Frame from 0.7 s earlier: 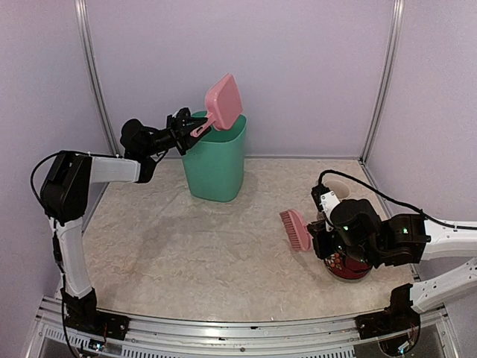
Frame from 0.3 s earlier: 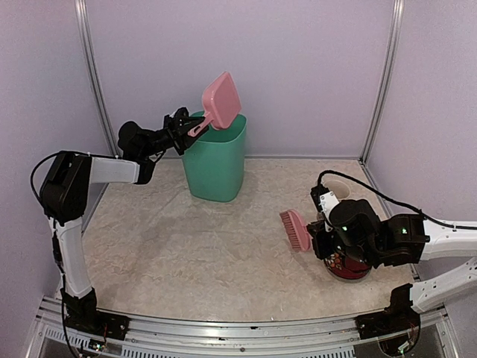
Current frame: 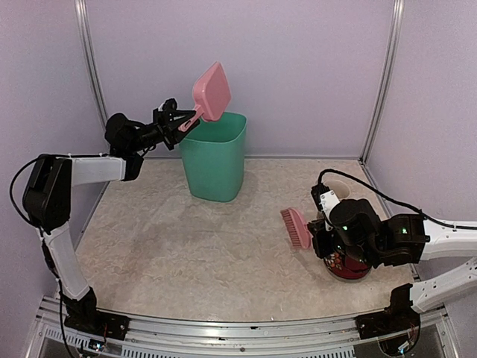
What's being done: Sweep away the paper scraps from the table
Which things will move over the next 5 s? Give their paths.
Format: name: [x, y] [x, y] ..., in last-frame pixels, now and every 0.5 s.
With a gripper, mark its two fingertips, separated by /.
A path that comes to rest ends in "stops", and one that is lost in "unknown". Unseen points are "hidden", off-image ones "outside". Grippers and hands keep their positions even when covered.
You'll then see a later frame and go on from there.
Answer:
pink dustpan: [210, 95] [200, 95] [202, 140] [208, 194] [214, 230] [218, 238] stops
pink hand brush: [300, 228] [309, 211] [296, 208] [283, 207] [274, 209] [270, 222] [269, 232] [267, 237] stops
robot's left gripper: [198, 121]/[195, 115] [186, 124]/[184, 118] [186, 166]/[189, 163] [185, 217]/[192, 218] [193, 248]/[200, 250] [201, 250]/[208, 252] [200, 245]/[217, 250] [176, 213]/[202, 213] [151, 199]/[179, 196] [129, 179]/[156, 171] [102, 169]/[127, 157]
robot's right gripper: [310, 225]/[312, 225] [320, 207]/[322, 206] [308, 204]/[310, 203] [296, 200]/[297, 200] [281, 208]/[282, 207] [273, 227]/[274, 225] [270, 236]/[271, 231] [266, 250]/[269, 237] [263, 267]/[270, 244] [269, 249]/[289, 219] [326, 184]/[356, 176]

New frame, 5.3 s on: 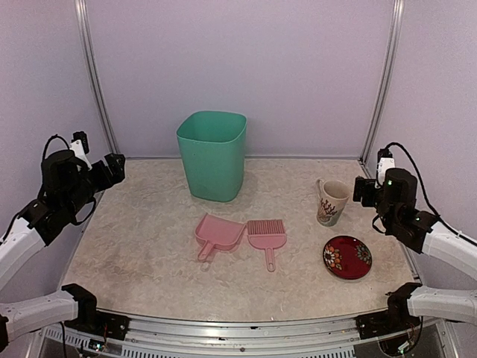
cream patterned mug: [332, 202] [332, 202] [332, 202] [332, 202] [332, 202] [323, 203] [309, 204] [300, 204] stops
robot's left gripper: [97, 168]/[123, 157] [101, 169]/[127, 160] [105, 170]/[130, 162] [105, 170]/[131, 162] [105, 170]/[131, 162] [104, 170]/[130, 162] [104, 170]/[130, 162] [106, 172]/[132, 165] [113, 174]/[139, 169] [111, 187]/[136, 184] [105, 186]/[129, 183]
robot's right gripper: [358, 178]/[388, 179] [371, 191]/[397, 196] [355, 202]/[376, 208] [344, 205]/[364, 212] [340, 210]/[358, 218] [333, 210]/[351, 216] [316, 213]/[334, 218] [322, 199]/[343, 202] [350, 198]/[376, 196] [354, 199]/[380, 196] [354, 194]/[380, 192]

